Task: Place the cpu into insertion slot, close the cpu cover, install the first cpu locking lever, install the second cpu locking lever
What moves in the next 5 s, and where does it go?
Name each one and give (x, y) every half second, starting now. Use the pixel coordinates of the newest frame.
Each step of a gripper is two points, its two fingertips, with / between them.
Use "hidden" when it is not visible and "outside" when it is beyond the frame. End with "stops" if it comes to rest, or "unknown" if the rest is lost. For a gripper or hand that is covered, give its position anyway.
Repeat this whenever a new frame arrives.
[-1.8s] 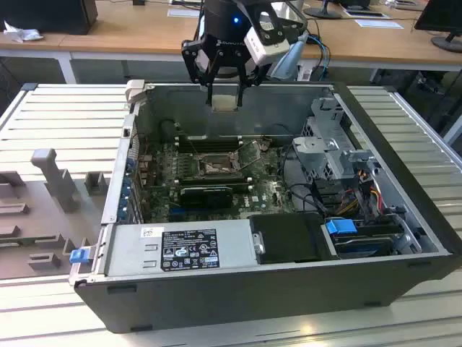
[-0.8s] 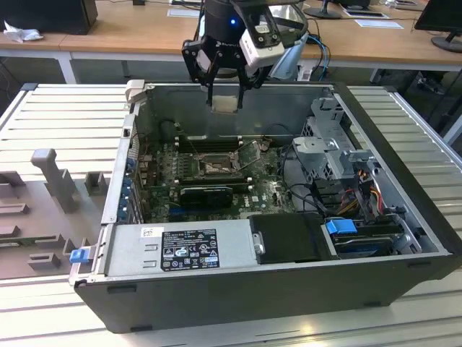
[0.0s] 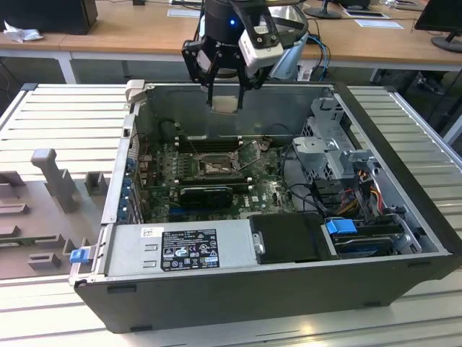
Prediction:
gripper: (237, 107)/(212, 104) (238, 108)/(213, 104) (238, 108)/(214, 104) (239, 108)/(214, 103) (239, 109)/(215, 103) (240, 110)/(216, 103) (240, 110)/(217, 102) (240, 111)/(218, 102) stops

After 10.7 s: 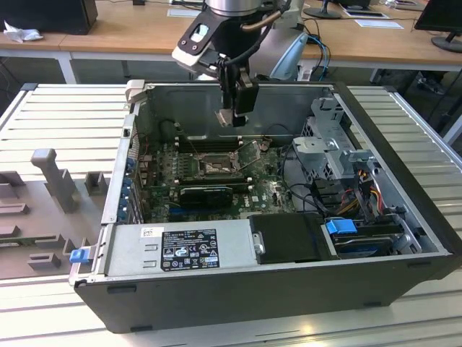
square silver CPU chip: (230, 116) (231, 119) (231, 121) (231, 124) (231, 126) (230, 128) (230, 129) (230, 131) (230, 133) (230, 135) (229, 137)
gripper: (237, 126)/(230, 111) (236, 128)/(231, 113) (236, 131)/(231, 115) (236, 133)/(230, 118) (236, 136)/(230, 120) (235, 137)/(230, 122) (235, 139)/(231, 124) (234, 142)/(230, 126) (234, 143)/(230, 128) stops

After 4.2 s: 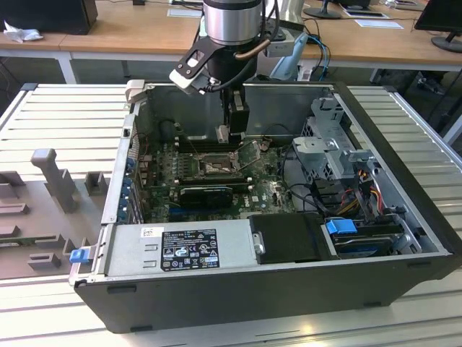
square silver CPU chip: (230, 134) (230, 136) (229, 138) (229, 141) (228, 143) (227, 144) (226, 144) (225, 144) (225, 146) (224, 148) (224, 150)
gripper: (234, 143)/(230, 128) (233, 145)/(229, 130) (233, 147)/(229, 132) (232, 151)/(229, 136) (231, 153)/(229, 137) (231, 153)/(229, 138) (230, 153)/(228, 138) (229, 153)/(227, 138) (228, 154)/(226, 138) (226, 158)/(225, 142) (226, 160)/(225, 144)

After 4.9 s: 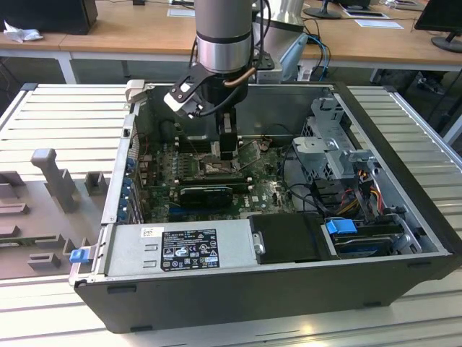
square silver CPU chip: (224, 150) (223, 151) (223, 152) (222, 155) (220, 158) (218, 161) stops
gripper: (226, 159)/(225, 144) (226, 161)/(225, 145) (226, 161)/(224, 146) (223, 166)/(221, 151) (221, 169)/(219, 154) (219, 171)/(218, 156) stops

